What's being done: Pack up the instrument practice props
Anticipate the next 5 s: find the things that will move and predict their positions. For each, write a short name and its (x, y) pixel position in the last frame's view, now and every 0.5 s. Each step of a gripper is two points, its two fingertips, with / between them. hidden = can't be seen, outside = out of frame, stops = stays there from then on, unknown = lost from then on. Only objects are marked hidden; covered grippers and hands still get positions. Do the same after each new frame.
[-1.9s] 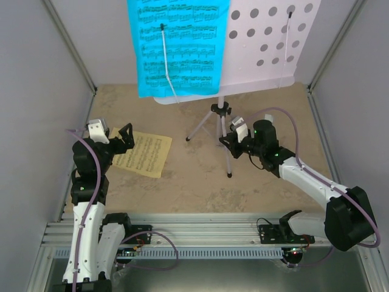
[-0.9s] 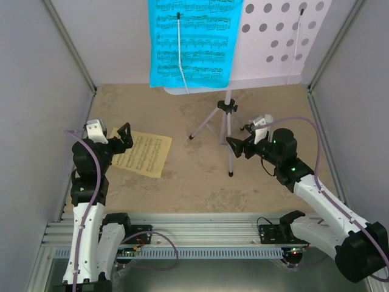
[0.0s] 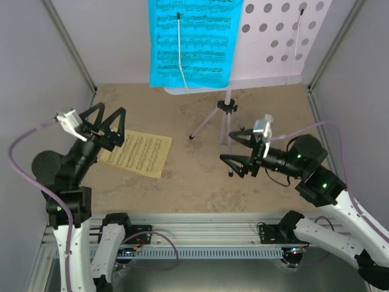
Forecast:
blue sheet music: (194, 40) (194, 40) (194, 40) (193, 40) (184, 38) (138, 46) (112, 80) (128, 116) (136, 132) stops
robot's left gripper: (103, 103)/(124, 108) (134, 79)/(146, 85) (150, 76)/(159, 81) (154, 77)/(155, 78) (154, 78)/(154, 78) (130, 80)/(130, 80) (128, 127)/(128, 127) (140, 150)/(140, 150) (135, 163)/(148, 151) (123, 160)/(139, 146) (154, 149)/(171, 144)
robot's right gripper: (220, 156)/(229, 134) (194, 99)/(203, 83) (178, 71)/(187, 59) (170, 58)/(176, 50) (171, 52)/(171, 52) (171, 53)/(171, 52) (173, 54)/(173, 54) (174, 55)/(174, 55) (171, 61)/(177, 54) (191, 76)/(206, 56) (245, 124)/(267, 110)

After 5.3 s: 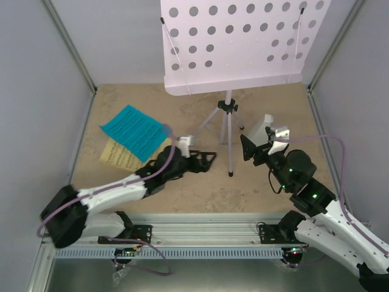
pink perforated music stand: (239, 55) (239, 55) (234, 53) (235, 57) (236, 62) (234, 71) (234, 75) stops
robot's left gripper: (199, 151)/(216, 153) (227, 134)/(241, 137) (234, 133)/(236, 134) (224, 145)/(226, 146) (216, 157)/(217, 158) (213, 161)/(215, 163) (213, 160)/(215, 163) (209, 160)/(215, 167) (214, 157)/(215, 159) stops
robot's right gripper: (242, 135)/(266, 128) (251, 141)/(273, 140) (253, 143)/(275, 143) (253, 144)/(275, 144) (248, 148)/(267, 142) (236, 150)/(243, 148) (235, 140)/(237, 139) (225, 139)/(227, 139) (222, 136)/(223, 136) stops

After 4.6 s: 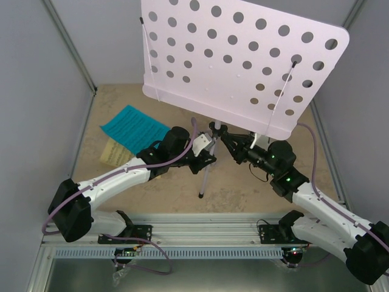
robot's right gripper: (223, 136)/(225, 135) (223, 137)/(225, 134) (227, 140)/(241, 126) (231, 150)/(241, 144) (228, 136)/(227, 144) (223, 132)/(221, 139) (223, 132)/(223, 136) (223, 133)/(224, 136) (224, 135)/(229, 138) (229, 137)/(230, 147) (226, 129)/(225, 139)

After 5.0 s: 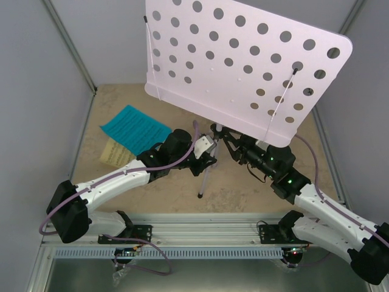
robot's right gripper: (226, 130)/(224, 138) (226, 135)/(226, 137) (225, 135)/(225, 137) (225, 134)/(225, 135) (224, 133)/(226, 133) (224, 135)/(226, 133) (225, 138)/(227, 135) (224, 138)/(234, 127) (235, 152)/(256, 136) (237, 140)/(239, 142) (232, 134)/(228, 141)

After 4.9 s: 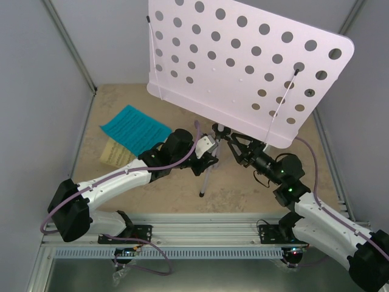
pink perforated music stand: (239, 78) (239, 78) (239, 78) (238, 77) (238, 77) (240, 78) (240, 78) (240, 78) (240, 79) (238, 81) (232, 89)
robot's left gripper: (216, 158)/(217, 160) (216, 158)/(217, 160) (216, 158)/(217, 160) (215, 157)/(217, 160) (215, 157)/(217, 160) (216, 158)/(218, 161) (207, 148)/(217, 164) (209, 151)/(215, 159) (214, 150)/(217, 154) (215, 152)/(216, 154) (212, 155)/(214, 158)
robot's right gripper: (233, 135)/(229, 142) (228, 135)/(225, 141) (227, 137)/(227, 139) (226, 136)/(227, 136) (226, 138)/(229, 134) (242, 142)/(265, 127) (239, 129)/(250, 113) (226, 127)/(230, 109) (218, 122)/(219, 113) (217, 121)/(217, 116) (212, 130)/(213, 125)

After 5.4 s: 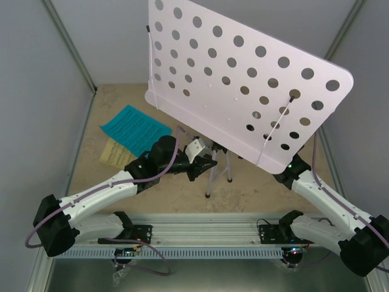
pink perforated music stand: (236, 92) (238, 101) (241, 99) (244, 97) (245, 95) (258, 90) (264, 85) (258, 76) (235, 82) (210, 90) (205, 92)
robot's left gripper: (215, 158)/(216, 161) (209, 141)/(222, 160) (219, 147)/(233, 166) (224, 144)/(236, 155) (224, 145)/(236, 157) (224, 143)/(240, 158) (233, 145)/(242, 153) (226, 148)/(234, 156) (207, 162)/(215, 167) (193, 168)/(202, 171) (192, 168)/(201, 170)
robot's right gripper: (215, 134)/(216, 129) (216, 140)/(218, 135) (218, 139)/(220, 134) (222, 136)/(224, 132) (225, 137)/(227, 133) (230, 132)/(232, 128) (233, 128)/(236, 125) (227, 124)/(230, 121) (211, 129)/(213, 127) (196, 132)/(198, 132) (193, 132)/(195, 131)

